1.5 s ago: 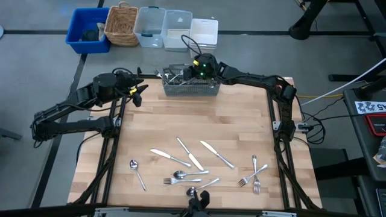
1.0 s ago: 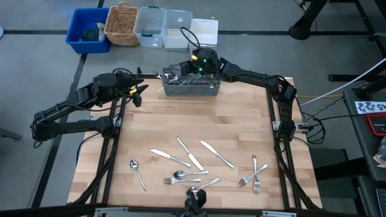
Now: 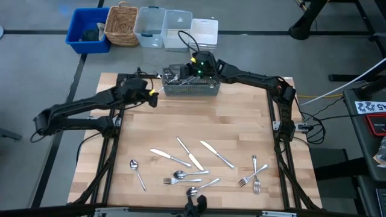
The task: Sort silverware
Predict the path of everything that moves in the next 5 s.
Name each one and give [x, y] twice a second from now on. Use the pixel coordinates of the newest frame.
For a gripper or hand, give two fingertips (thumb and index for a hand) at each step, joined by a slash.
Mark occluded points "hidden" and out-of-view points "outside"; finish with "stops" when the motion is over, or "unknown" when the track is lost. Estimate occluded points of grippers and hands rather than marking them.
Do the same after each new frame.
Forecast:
robot's right gripper: [181, 68]/[184, 67] [177, 73]/[179, 73] [178, 75]/[181, 74] [180, 75]/[183, 74] [179, 74]/[182, 73] [177, 75]/[180, 74] [177, 73]/[177, 73] [179, 67]/[179, 67] [178, 59]/[178, 59] [174, 66]/[174, 66] [171, 73]/[171, 72]

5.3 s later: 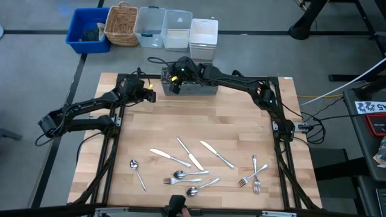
silver table knife: [217, 154] [217, 154] [217, 154] [217, 154] [217, 154] [217, 154] [217, 154] [216, 154] [212, 153] [202, 144] [193, 136]
robot's left gripper: [150, 92]/[155, 93] [157, 102]/[159, 104] [157, 119]/[157, 122] [159, 122]/[159, 126] [159, 123]/[159, 127] [159, 122]/[159, 127] [158, 123]/[159, 127] [158, 123]/[159, 127] [158, 123]/[159, 127] [159, 122]/[159, 126] [160, 120]/[161, 124]
robot's right gripper: [170, 76]/[172, 72] [170, 75]/[173, 70] [171, 102]/[173, 97] [200, 135]/[203, 130] [217, 152]/[219, 146] [218, 158]/[220, 153] [217, 156]/[219, 151] [217, 156]/[218, 153] [211, 156]/[212, 155] [202, 150]/[203, 149] [195, 138]/[195, 137]

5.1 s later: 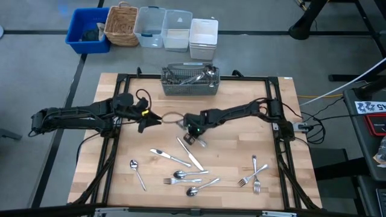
silver table knife: [191, 134] [183, 130] [182, 130] [182, 130] [182, 130] [183, 130] [183, 130] [183, 129] [178, 127] [174, 121] [173, 100]
robot's left gripper: [161, 119]/[161, 123] [162, 117]/[162, 121] [162, 118]/[162, 122] [160, 120]/[160, 124] [160, 120]/[160, 124] [160, 120]/[160, 124] [158, 127]/[157, 131] [149, 135]/[147, 138] [146, 137]/[144, 140] [146, 137]/[144, 140] [148, 133]/[147, 136]
robot's right gripper: [192, 134]/[192, 133] [187, 128]/[188, 127] [179, 128]/[179, 127] [181, 129]/[182, 124] [182, 131]/[183, 125] [184, 132]/[185, 126] [185, 130]/[186, 126] [185, 128]/[186, 127] [184, 130]/[184, 129] [173, 126]/[174, 125] [172, 109]/[173, 108]

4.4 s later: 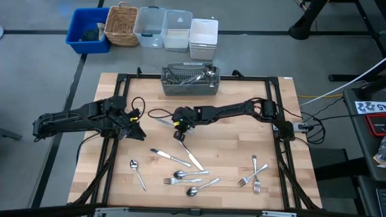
silver table knife: [174, 125] [174, 104] [173, 84] [172, 63] [170, 67] [169, 71] [167, 75] stops
robot's left gripper: [146, 137]/[144, 140] [147, 135]/[146, 138] [152, 118]/[153, 122] [155, 110]/[156, 114] [157, 112]/[159, 115] [157, 113]/[159, 116] [157, 112]/[159, 115] [144, 86]/[147, 84] [149, 78]/[151, 75] [152, 73]/[154, 70] [153, 68]/[153, 68]
robot's right gripper: [176, 127]/[176, 126] [172, 114]/[173, 112] [172, 87]/[173, 86] [176, 67]/[177, 66] [172, 68]/[173, 67] [169, 73]/[169, 71] [171, 76]/[172, 74] stops

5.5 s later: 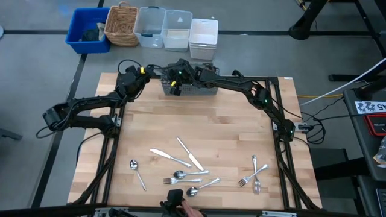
hand on the right: [177, 207]/[184, 201] [186, 211]/[189, 204] outside outside outside outside outside outside outside outside outside
robot's left gripper: [154, 65]/[154, 65] [160, 59]/[160, 59] [165, 61]/[165, 61] [170, 69]/[170, 69] [171, 71]/[174, 74] [161, 72]/[163, 75] [157, 110]/[157, 113] [159, 133]/[158, 138] [162, 146]/[160, 151] [176, 154]/[173, 159] [174, 155]/[172, 160]
robot's right gripper: [171, 76]/[172, 74] [175, 77]/[177, 71] [182, 71]/[184, 65] [181, 73]/[183, 67] [182, 74]/[185, 68] [186, 88]/[188, 82] [183, 108]/[184, 101] [180, 130]/[183, 124] [181, 144]/[184, 137] [184, 158]/[187, 152] [185, 160]/[187, 154]

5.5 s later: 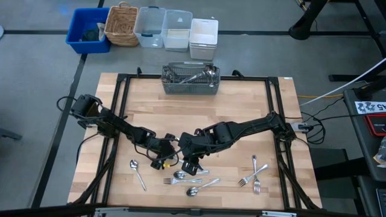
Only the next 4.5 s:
silver table knife: [170, 157] [170, 156] [169, 148] [170, 131] [174, 114] [171, 98] [169, 84] [170, 72] [170, 69] [171, 69]
robot's left gripper: [172, 156]/[172, 157] [172, 155]/[172, 157] [172, 148]/[171, 149] [175, 131]/[174, 133] [178, 113]/[177, 114] [175, 97]/[175, 98] [173, 81]/[173, 82] [170, 67]/[169, 68] [172, 67]/[171, 68] [174, 69]/[172, 70]
robot's right gripper: [185, 160]/[187, 154] [185, 159]/[187, 153] [185, 159]/[187, 153] [186, 152]/[188, 145] [191, 145]/[194, 138] [197, 142]/[199, 135] [200, 135]/[203, 128] [204, 131]/[207, 124] stops

